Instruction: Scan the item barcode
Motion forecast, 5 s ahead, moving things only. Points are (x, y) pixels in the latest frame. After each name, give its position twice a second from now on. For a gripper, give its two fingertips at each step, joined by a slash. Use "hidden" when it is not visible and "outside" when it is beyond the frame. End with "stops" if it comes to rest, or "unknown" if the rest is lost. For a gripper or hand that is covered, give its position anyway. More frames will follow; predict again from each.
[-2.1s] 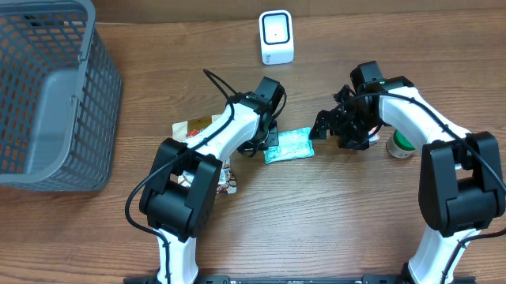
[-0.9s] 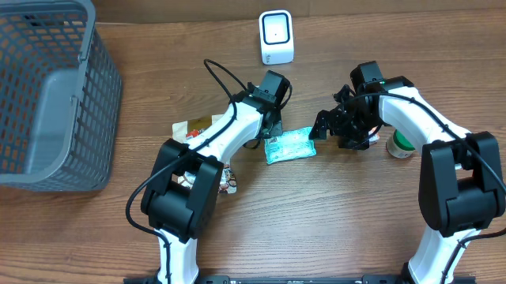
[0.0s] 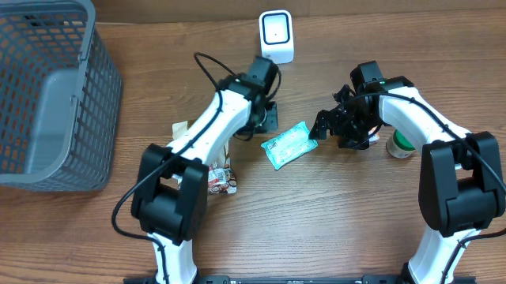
teal packet: (289, 145) (289, 145) (289, 145) (289, 145) (289, 145) (287, 144) (287, 144) (285, 143) (285, 145) (285, 136) (287, 111)
robot's left gripper: (263, 128)/(263, 128) (272, 135)/(272, 135) (272, 145)/(272, 145) (272, 146)/(272, 146) (272, 146)/(272, 146) (272, 146)/(272, 146) (271, 146)/(271, 146) (271, 145)/(271, 145) (262, 142)/(262, 142) (248, 126)/(248, 126) (176, 72)/(190, 66)
robot's right gripper: (311, 137)/(339, 144) (304, 140)/(332, 145) (304, 139)/(331, 144) (302, 139)/(327, 143) (298, 142)/(313, 147) (287, 144)/(300, 147) (287, 146)/(299, 148) (291, 144)/(296, 145) (293, 147)/(295, 147) (292, 148)/(293, 148) (293, 110)/(294, 110)

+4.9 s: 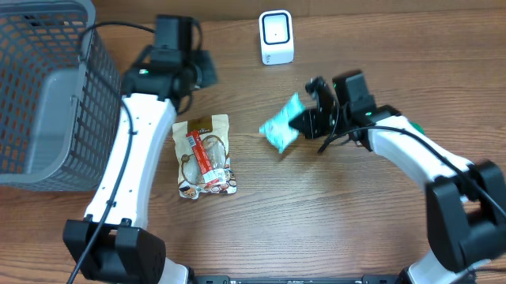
teal packet: (285, 123) (295, 64) (286, 11) (270, 3) (270, 18) (271, 29) (272, 21) (273, 26) hidden hidden hidden
robot's left gripper: (198, 71)/(203, 70) (132, 84)/(168, 64) stops
robot's right gripper: (292, 124)/(293, 124) (305, 61)/(306, 60) (297, 11)/(298, 10) (281, 6)/(282, 5) (278, 16)/(278, 15) (277, 27)/(277, 26) (277, 17)/(277, 16) (278, 25)/(278, 24) (279, 30)/(280, 29) (287, 20)/(288, 19) (320, 39)/(322, 38)

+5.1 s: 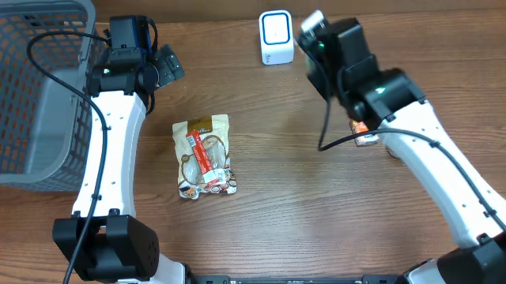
robot's right gripper: (328, 67)/(330, 66) (330, 140)/(331, 139) (328, 153)/(340, 142) (318, 137)/(337, 132) (322, 148)/(340, 147) (322, 155)/(338, 152) (321, 159)/(342, 152) (306, 141)/(319, 139) (282, 152)/(282, 152) (300, 161)/(300, 161) (324, 167)/(324, 167)

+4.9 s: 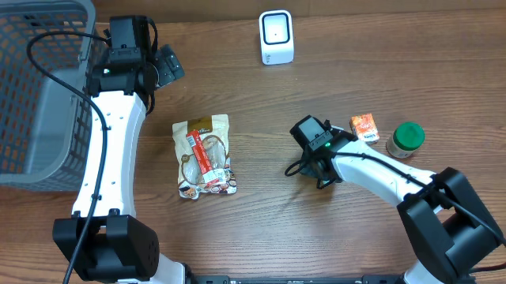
teal packet: hidden (336, 154) (336, 154) (336, 154) (339, 153) (345, 151) (351, 149) (354, 149) stops
small orange box: (364, 129) (364, 129) (364, 129) (364, 129) (364, 129) (370, 128) (375, 126) stops
robot's right gripper: (319, 168)/(319, 168) (325, 159)/(326, 159) (323, 149)/(323, 149) (326, 148)/(326, 148) (322, 151)/(322, 151) (332, 150)/(332, 150) (339, 151)/(341, 152) (332, 148)/(336, 149) (272, 156)/(293, 157) (211, 134)/(231, 126) (196, 170)/(208, 160)

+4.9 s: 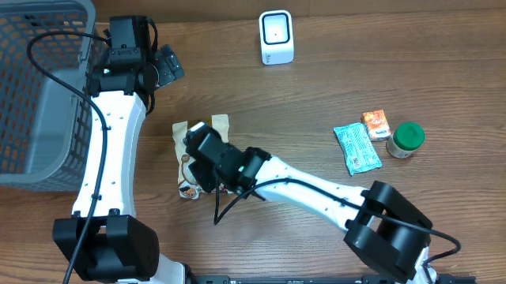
red stick sachet: hidden hidden (202, 159) (202, 159) (202, 159) (203, 157) (211, 147) hidden hidden (284, 159) (285, 159)
robot's right gripper: (195, 171)/(210, 160) (197, 169)/(209, 160) (199, 171)/(210, 163) (198, 171)/(209, 162) (201, 174)/(212, 166) (207, 170)/(207, 170) (212, 165)/(212, 165) (252, 141)/(252, 141) (281, 169)/(281, 169) (292, 175)/(299, 162) (285, 166)/(298, 151)

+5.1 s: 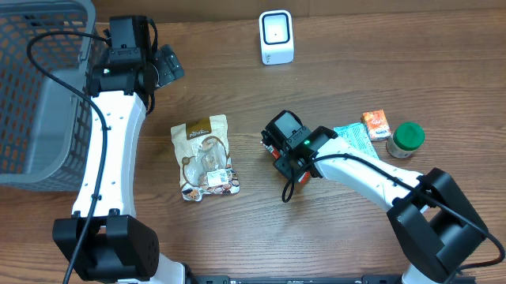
robot's right gripper: (286, 168)/(300, 152) (296, 167)/(302, 161) (298, 165)/(302, 161) (285, 164)/(289, 161) (293, 171)/(295, 169) (297, 161)/(301, 158) (294, 153)/(307, 141) (297, 164)/(310, 153) (305, 159)/(315, 154) (293, 160)/(323, 147) (293, 160)/(323, 147)

